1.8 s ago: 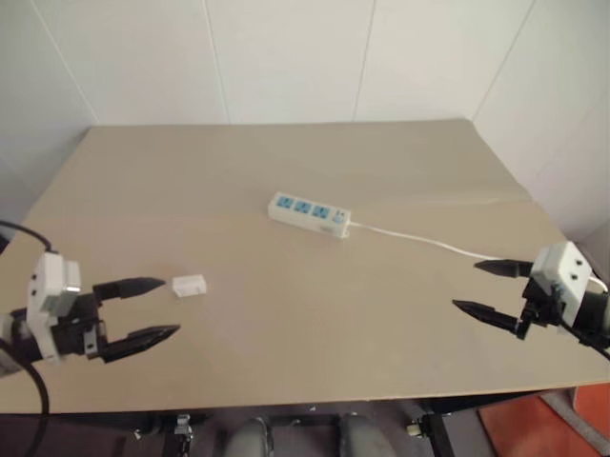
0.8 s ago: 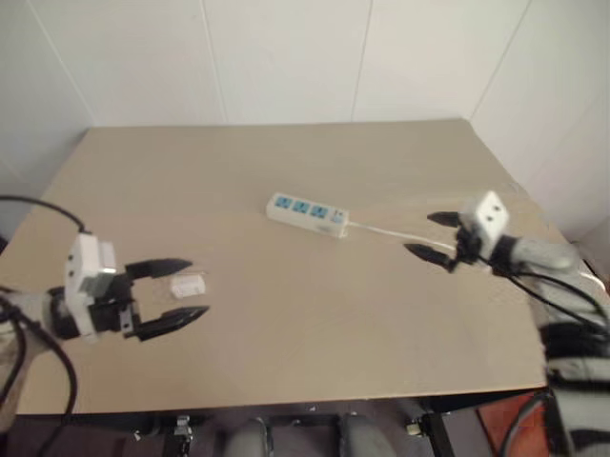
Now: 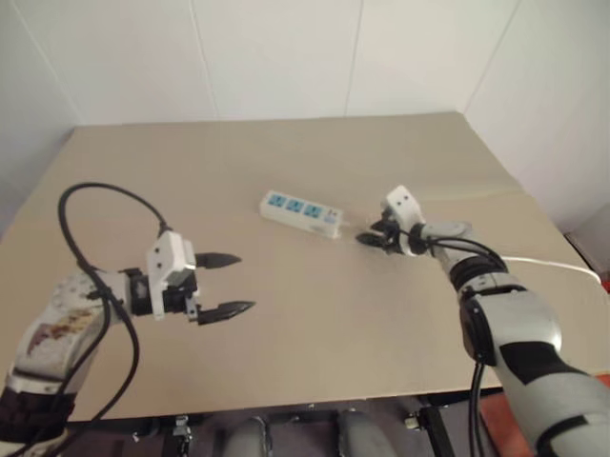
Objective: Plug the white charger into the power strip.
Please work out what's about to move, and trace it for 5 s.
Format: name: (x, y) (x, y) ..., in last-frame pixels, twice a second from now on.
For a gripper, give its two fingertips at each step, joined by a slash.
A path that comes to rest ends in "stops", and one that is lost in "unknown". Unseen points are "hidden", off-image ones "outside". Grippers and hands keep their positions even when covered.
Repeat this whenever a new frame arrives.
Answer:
white power strip with blue sockets: (301, 214) (298, 214) (316, 260) (317, 261) (317, 263) (319, 265) (316, 265) (312, 266) (310, 267) (289, 291) (268, 315)
left gripper: (242, 259)/(255, 304) (244, 268)/(257, 311) (247, 282)/(255, 327) (252, 276)/(262, 319) (256, 270)/(268, 312) (260, 265)/(273, 306) (260, 265)/(272, 306) (260, 266)/(272, 307) (259, 267)/(272, 308) (232, 264)/(241, 295) (204, 262)/(211, 283)
right gripper: (370, 227)/(355, 237) (360, 235)/(357, 239) (385, 289)/(382, 294) (374, 280)/(362, 291) (363, 270)/(343, 287) (358, 268)/(329, 290) (355, 269)/(326, 291) (352, 270)/(324, 292) (349, 270)/(322, 292) (328, 283)/(312, 312) (307, 295)/(301, 332)

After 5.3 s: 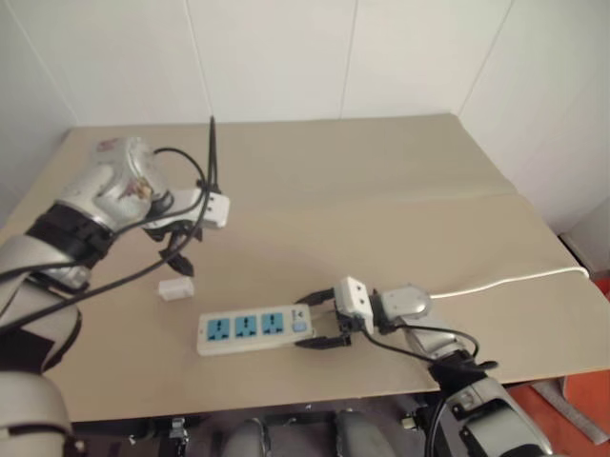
white power strip with blue sockets: (255, 329) (254, 324) (254, 324) (254, 324) (256, 323) (256, 323) (257, 319) (257, 312) stops
white charger: (176, 288) (176, 288) (176, 288) (176, 288) (183, 285) (234, 249) (260, 240) (255, 261) (262, 278) (269, 293) (272, 296)
left gripper: (188, 261)/(193, 276) (178, 292)/(181, 311) (187, 288)/(193, 308) (184, 287)/(190, 306) (186, 283)/(189, 296) (240, 245)/(244, 253) (267, 232)/(272, 240) (261, 251)/(265, 261) (268, 268)/(272, 279) (274, 281)/(279, 295) (277, 283)/(281, 298)
right gripper: (295, 303)/(295, 344) (294, 300)/(292, 341) (294, 300)/(292, 341) (294, 300)/(292, 341) (295, 300)/(293, 340) (295, 299)/(294, 340) (295, 296)/(293, 335) (295, 291)/(293, 328) stops

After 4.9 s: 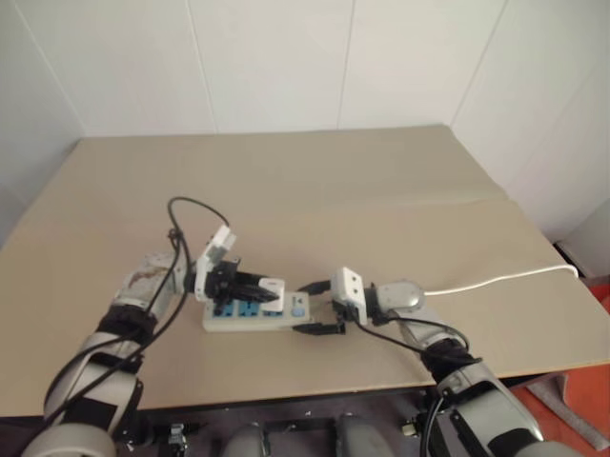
white power strip with blue sockets: (257, 312) (257, 312) (259, 312) (259, 312) (261, 312) (260, 312) (261, 313) (261, 312) (266, 310) (268, 308) (270, 307)
white charger: (272, 295) (275, 298) (272, 300) (273, 303) (275, 306) (274, 308) (275, 309) (276, 306) (281, 303) stops
left gripper: (276, 283)/(280, 297) (279, 286)/(283, 301) (276, 287)/(281, 303) (276, 290)/(281, 309) (280, 294)/(283, 313) (279, 297)/(282, 315) (268, 291)/(265, 322) (257, 287)/(254, 325) (224, 280)/(220, 320) (189, 281)/(187, 322) (162, 282)/(161, 326)
right gripper: (295, 291)/(292, 328) (296, 292)/(292, 328) (297, 292)/(293, 329) (297, 292)/(294, 329) (299, 293)/(294, 329) (298, 294)/(294, 329) (299, 294)/(295, 330) (301, 292)/(297, 330) (330, 290)/(327, 332) (368, 292)/(367, 336) (398, 293)/(398, 339)

